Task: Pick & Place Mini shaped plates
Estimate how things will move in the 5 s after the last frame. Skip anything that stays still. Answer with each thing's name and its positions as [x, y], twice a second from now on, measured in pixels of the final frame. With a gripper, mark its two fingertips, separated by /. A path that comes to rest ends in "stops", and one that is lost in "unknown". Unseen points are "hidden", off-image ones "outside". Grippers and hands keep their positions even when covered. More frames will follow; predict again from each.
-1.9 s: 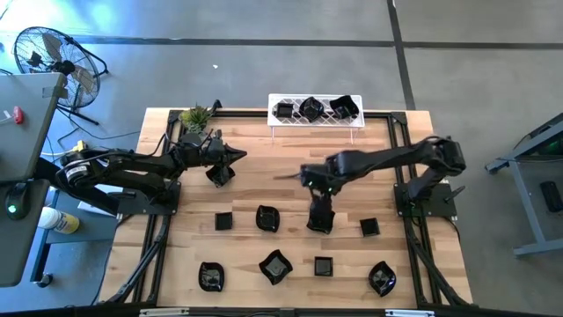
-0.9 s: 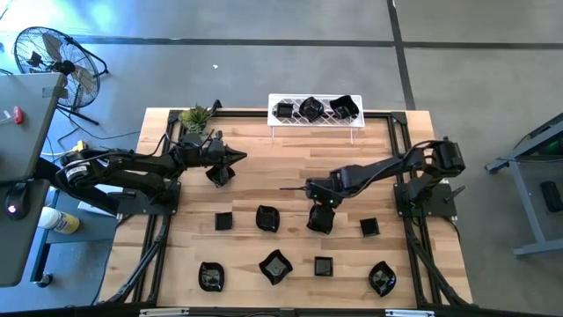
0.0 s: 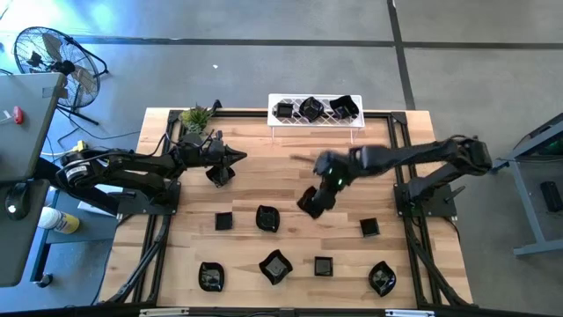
black flared square dish: [311, 203] [320, 162] [318, 153] [318, 150] [318, 150] [317, 153] [317, 153] hidden [330, 174] stops
robot's right gripper: [318, 192]/[318, 192] [342, 111]/[342, 111] [327, 150]/[328, 149] [314, 163]/[319, 159] [312, 162]/[317, 157] [315, 163]/[317, 159] [315, 161]/[316, 161] [327, 183]/[327, 182] [335, 186]/[338, 180] [346, 183]/[353, 182] [339, 180]/[346, 181]

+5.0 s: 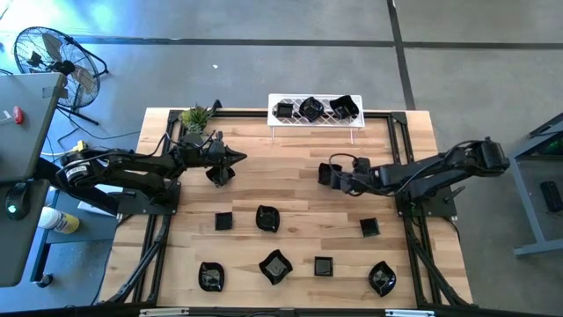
black flared square dish: [330, 174] [330, 174] [328, 176] [331, 160] [336, 131] [342, 102] [341, 104] [342, 108] stops
robot's right gripper: [339, 180]/[346, 181] [336, 182]/[341, 183] [336, 182]/[336, 182] [328, 161]/[328, 161] [352, 103]/[352, 102] [351, 102]/[352, 102] [350, 103]/[351, 103] [354, 100]/[357, 99] [335, 128]/[336, 127] [340, 186]/[342, 183] [313, 208]/[318, 202]

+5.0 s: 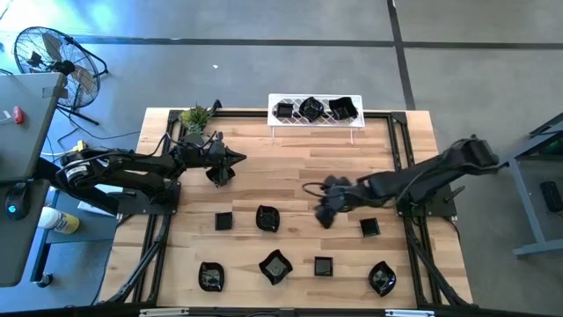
black rounded glossy dish: [267, 218] [268, 220] [269, 221] [270, 222] [267, 221] [280, 159] [305, 134] [310, 131] stops
robot's right gripper: [313, 208]/[318, 202] [279, 212]/[282, 209] [278, 214]/[279, 213] [277, 215]/[279, 213] [274, 212]/[275, 212] [292, 149]/[292, 149] [320, 105]/[321, 105] [312, 157]/[312, 157] [298, 173]/[299, 173] [298, 148]/[305, 144] [301, 142]/[308, 137]

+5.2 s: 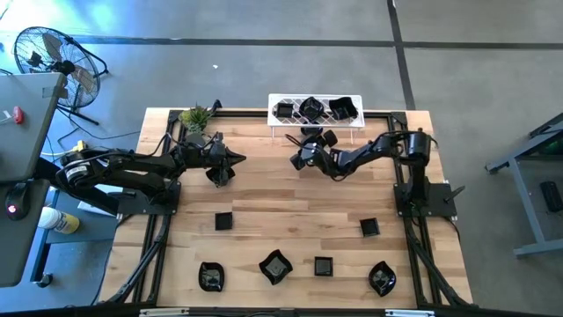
black rounded glossy dish: [311, 129] [311, 129] [311, 129] [314, 132] [310, 133] [305, 146] [300, 159] [299, 164] [299, 165] [297, 168] [294, 171]
robot's right gripper: [300, 143]/[308, 138] [302, 145]/[314, 141] [300, 143]/[311, 136] [305, 141]/[310, 137] [304, 142]/[304, 142] [297, 156]/[297, 155] [297, 176]/[300, 173] [304, 170]/[312, 168] [307, 168]/[312, 168] [307, 166]/[307, 166] [301, 163]/[301, 163]

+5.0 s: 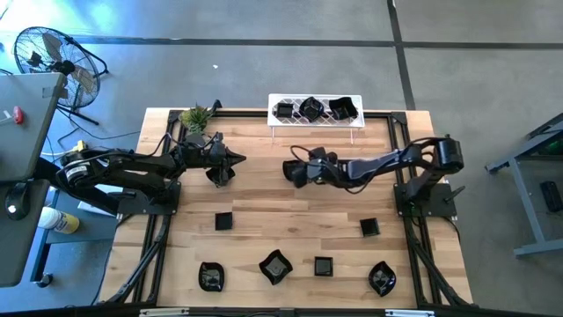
black rounded glossy dish: [294, 171] [294, 171] [294, 171] [292, 171] [291, 172] [289, 158] [306, 108] [311, 100] [311, 103] [311, 107] [311, 107]
robot's right gripper: [301, 163]/[301, 163] [302, 161]/[306, 159] [300, 164]/[302, 163] [300, 167]/[301, 166] [300, 168]/[300, 168] [298, 154]/[298, 154] [321, 106]/[321, 106] [325, 100]/[326, 100] [322, 105]/[323, 105] [317, 108]/[321, 108] [304, 149]/[304, 149]

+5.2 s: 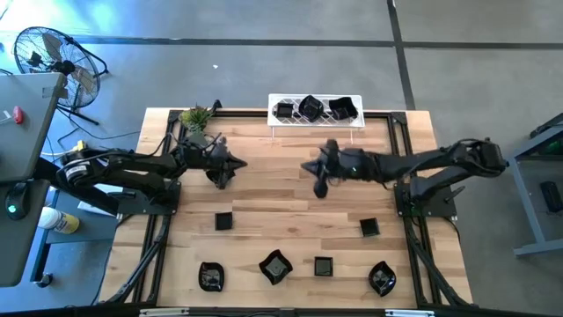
small black square dish: [223, 221] [223, 221] [223, 221] hidden hidden hidden hidden hidden hidden hidden [267, 132]
robot's left gripper: [248, 165]/[248, 166] [247, 197]/[247, 197] [224, 216]/[224, 222] [222, 225]/[223, 232] [224, 225]/[225, 231] [228, 231]/[228, 231] [224, 227]/[225, 232] [225, 228]/[225, 230] [231, 218]/[231, 218] [258, 174]/[258, 174] [264, 130]/[264, 130]
robot's right gripper: [301, 166]/[301, 165] [310, 177]/[311, 177] [315, 178]/[315, 178] stops

